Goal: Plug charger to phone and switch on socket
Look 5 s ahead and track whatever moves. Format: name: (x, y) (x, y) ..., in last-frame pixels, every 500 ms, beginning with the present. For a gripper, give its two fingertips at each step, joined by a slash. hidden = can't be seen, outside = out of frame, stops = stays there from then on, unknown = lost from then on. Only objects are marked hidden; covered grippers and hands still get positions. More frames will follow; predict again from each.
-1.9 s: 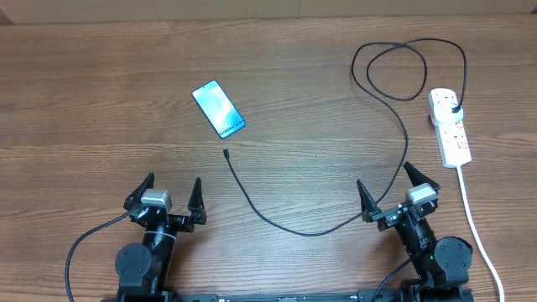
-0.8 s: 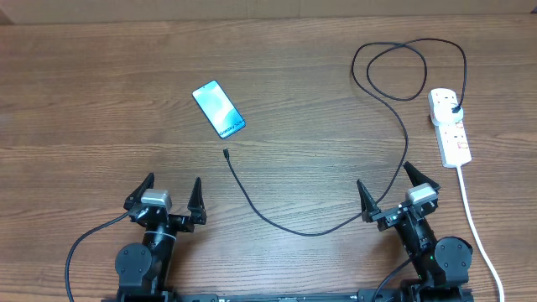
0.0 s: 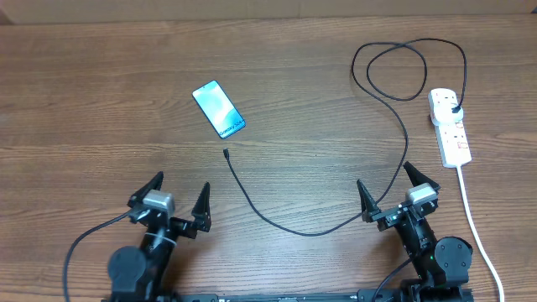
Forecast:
blue-screen smartphone: (219, 109) (219, 109) (219, 109) (219, 109) (219, 109) (219, 109) (219, 109) (219, 109) (219, 117) (220, 128) (220, 130)
robot's left gripper: (161, 173)/(205, 183) (146, 151)/(197, 165) (157, 82)/(205, 81) (189, 91)/(223, 77) (214, 125)/(249, 114) (206, 114)/(241, 106) (203, 111)/(237, 100) (203, 120)/(236, 109) (207, 134)/(237, 126) (205, 152)/(241, 143) (200, 132)/(235, 123)

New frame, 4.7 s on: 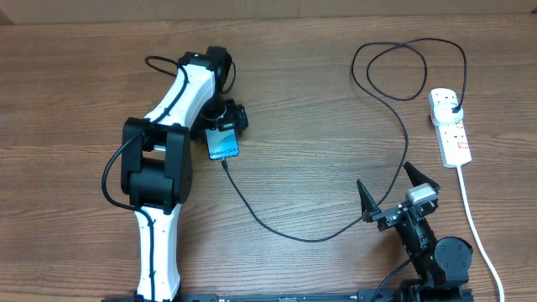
blue-screen smartphone: (220, 130) (220, 130) (220, 130) (220, 130) (223, 131) (231, 128) (245, 128) (261, 128) (275, 125) (277, 112) (279, 99)
robot's left gripper: (203, 139)/(238, 130) (200, 131)/(236, 124) (202, 131)/(237, 124) (207, 130)/(233, 125) (209, 134)/(235, 128) (218, 125)/(244, 118) (236, 137)/(261, 126) (256, 137)/(277, 122) (269, 131)/(286, 111) (284, 114)/(292, 87) (278, 104)/(282, 73)

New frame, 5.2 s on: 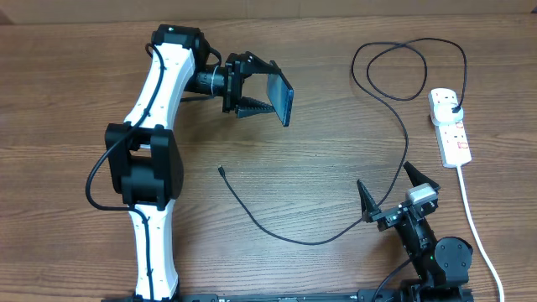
robot's left gripper: (275, 103)/(279, 71) (274, 103)/(277, 70) (278, 105)/(282, 72) (281, 100)/(286, 66) (281, 99)/(286, 63) (281, 101)/(286, 61) (281, 101)/(286, 62) (281, 99)/(286, 61) (277, 100)/(286, 67) (269, 99)/(284, 74) (273, 90)/(285, 68)

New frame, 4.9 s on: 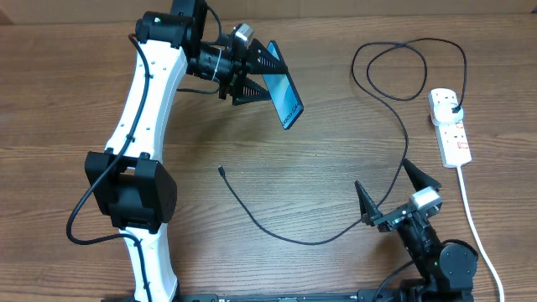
blue-screen smartphone: (283, 85) (284, 81) (290, 84) (296, 88) (296, 89) (298, 87) (307, 81) (312, 65) (317, 49) (310, 54) (284, 91)
robot's left gripper: (272, 92)/(285, 70) (274, 88)/(286, 67) (279, 90)/(292, 71) (285, 93)/(298, 75) (288, 95)/(301, 77) (287, 94)/(299, 78) (285, 85)/(300, 65) (297, 43)/(297, 37) (323, 38)/(323, 33) (323, 34)/(323, 33) (318, 53)/(318, 52)
robot's right gripper: (359, 182)/(402, 161) (380, 156)/(428, 135) (362, 114)/(392, 108) (301, 119)/(325, 113) (289, 107)/(305, 102) (300, 105)/(300, 105) (310, 98)/(310, 98) (329, 65)/(329, 65) (321, 62)/(321, 62) (319, 63)/(324, 65) (340, 68)/(365, 79)

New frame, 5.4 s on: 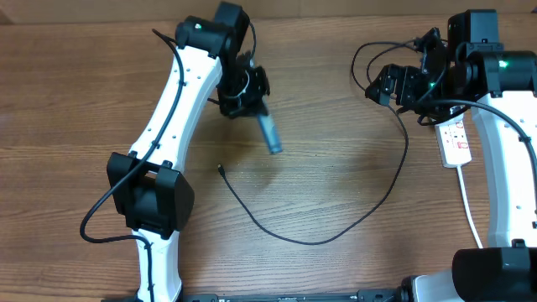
blue-screen smartphone: (264, 121) (236, 130) (258, 145) (258, 148) (257, 151) (262, 148) (278, 140) (288, 131) (275, 124) (264, 118) (255, 114)
robot's left gripper: (265, 113)/(266, 113) (235, 121)/(236, 121) (257, 137)/(258, 137) (258, 140)/(260, 140) (253, 142)/(258, 141) (255, 144)/(256, 144) (273, 141)/(273, 140) (297, 125)/(297, 125) (287, 120)/(287, 120) (265, 109)/(265, 109) (263, 110)/(263, 109)

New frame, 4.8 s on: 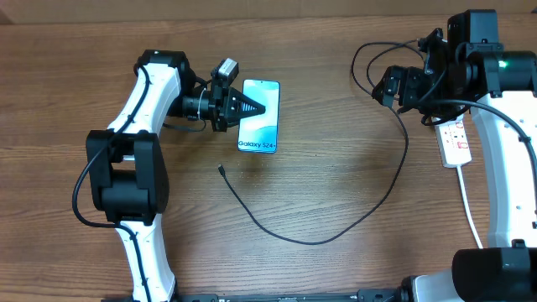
blue-screen smartphone: (259, 116) (243, 111) (224, 104) (213, 104) (160, 101) (129, 101) (131, 102) (131, 103) stops
black charging cable: (371, 126) (371, 126) (371, 126) (371, 126) (371, 126) (371, 126) (376, 123) (380, 120) stops
robot's left gripper: (263, 108)/(263, 108) (261, 109)/(261, 109) (227, 96)/(227, 96) (215, 96)/(215, 96) (155, 90)/(155, 90) (131, 94)/(131, 93) (131, 95)/(131, 94) (132, 96)/(132, 95) (133, 96)/(132, 96) stops
robot's right gripper: (375, 95)/(417, 104) (375, 95)/(417, 105) (348, 93)/(360, 94) (268, 159)/(277, 155) (207, 196)/(233, 174) (217, 187)/(229, 176) (259, 165)/(265, 162) (267, 147)/(296, 144) (257, 149)/(275, 146) (263, 144)/(275, 142) (268, 139)/(276, 138)

